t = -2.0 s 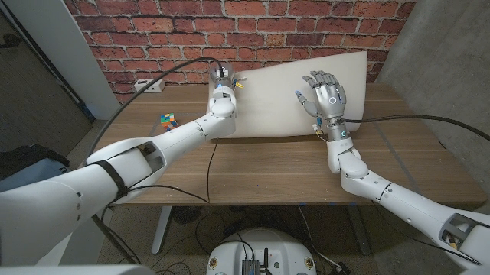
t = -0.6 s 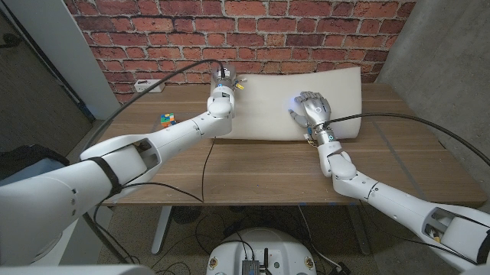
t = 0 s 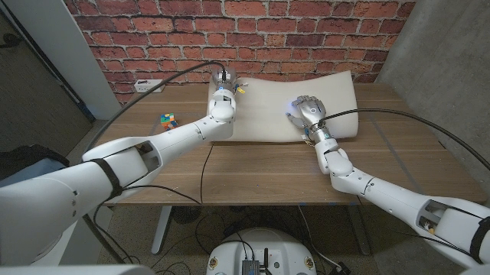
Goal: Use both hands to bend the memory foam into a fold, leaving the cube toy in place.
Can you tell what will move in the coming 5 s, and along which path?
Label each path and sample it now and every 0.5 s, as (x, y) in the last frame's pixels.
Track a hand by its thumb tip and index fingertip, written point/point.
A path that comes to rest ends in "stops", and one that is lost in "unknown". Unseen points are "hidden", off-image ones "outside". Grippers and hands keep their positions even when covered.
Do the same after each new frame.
left robot hand: (248, 84)/(232, 79) (247, 87)/(232, 80) (249, 88)/(233, 78) (251, 90)/(233, 72) (249, 89)/(233, 61) (243, 81)/(234, 59) (253, 92)/(243, 76) (253, 102)/(246, 88) (254, 113)/(249, 100) (254, 122)/(252, 110) (254, 124)/(251, 112)

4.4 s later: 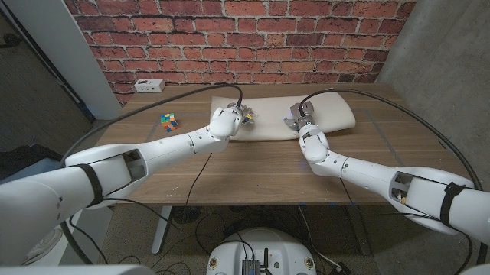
right robot hand: (285, 120)/(291, 108) (291, 116)/(299, 104) (297, 111)/(307, 100) (305, 107)/(316, 97) (315, 104)/(333, 95) (326, 102)/(352, 95) (336, 103)/(366, 102) (344, 105)/(369, 116) (349, 103)/(361, 121) (333, 105)/(349, 115) (327, 100)/(342, 105)

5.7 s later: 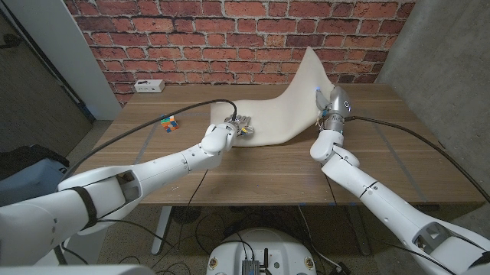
cream memory foam sheet: (281, 113) (276, 112) (271, 109) (267, 108) (262, 107) (256, 106) (252, 105) (248, 106) (246, 108) (245, 110) (243, 113)
right robot hand: (318, 89)/(330, 89) (306, 87)/(316, 82) (293, 86)/(301, 79) (281, 89)/(287, 78) (270, 91)/(273, 78) (261, 95)/(263, 79) (253, 97)/(253, 79) (243, 99)/(243, 82) (235, 102)/(235, 85) (232, 104)/(231, 89) (230, 108)/(229, 92)

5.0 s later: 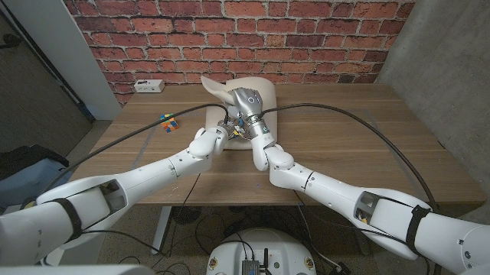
cream memory foam sheet: (243, 113) (241, 115) (240, 116) (240, 116) (238, 118) (237, 119) (234, 120) (234, 120) (237, 120) stops
left robot hand: (247, 134)/(244, 119) (242, 133)/(236, 118) (237, 128)/(230, 115) (231, 122)/(225, 111) (224, 111)/(217, 108) (205, 95)/(201, 96) (192, 95)/(188, 91) (185, 100)/(181, 96) (183, 103)/(177, 100) (183, 106)/(176, 103) (181, 117)/(176, 106)
right robot hand: (230, 108)/(229, 92) (230, 111)/(230, 95) (230, 112)/(230, 97) (230, 114)/(230, 99) (226, 117)/(224, 102) (222, 120)/(220, 106) (216, 125)/(214, 111) (214, 127)/(211, 113) (215, 128)/(211, 115) (216, 131)/(211, 118) (215, 134)/(211, 121)

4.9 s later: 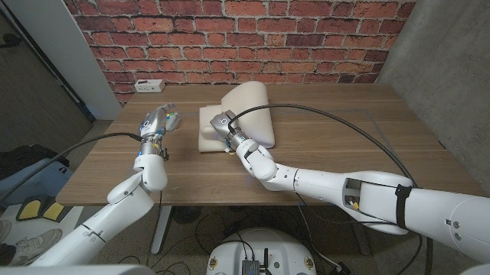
left robot hand: (179, 115)/(174, 105) (188, 122)/(187, 112) (196, 124)/(196, 113) (203, 126)/(205, 115) (211, 128)/(214, 116) (213, 128)/(217, 117) (215, 130)/(219, 119) stops
right robot hand: (215, 134)/(211, 121) (215, 137)/(211, 124) (216, 137)/(211, 124) (216, 137)/(211, 124) (217, 137)/(211, 124) (219, 136)/(213, 123) (220, 137)/(217, 121) (222, 137)/(221, 119) (221, 124)/(225, 99) (231, 101)/(237, 89) (240, 91)/(245, 83)

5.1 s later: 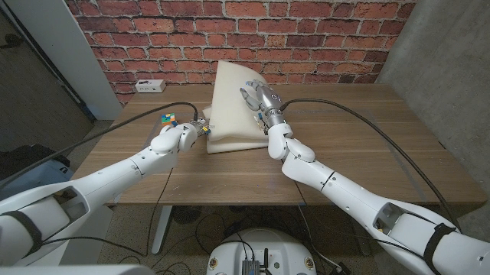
cream memory foam sheet: (241, 110) (241, 112) (240, 118) (240, 122) (240, 125) (240, 125) (241, 125) (241, 125) (241, 124) (239, 122) (238, 118)
left robot hand: (217, 131)/(222, 121) (217, 131)/(222, 121) (216, 131)/(221, 121) (212, 131)/(215, 119) (206, 129)/(207, 118) (206, 118)/(201, 110) (201, 104)/(198, 93) (195, 100)/(189, 88) (191, 98)/(186, 86) stops
right robot hand: (241, 89)/(247, 82) (237, 96)/(242, 89) (231, 106)/(235, 98) (227, 115)/(230, 107) (225, 122)/(228, 112) (227, 127)/(229, 115) (227, 128)/(229, 115) (228, 127)/(229, 114) (227, 123)/(229, 110) (225, 113)/(230, 102) (230, 99)/(237, 92)

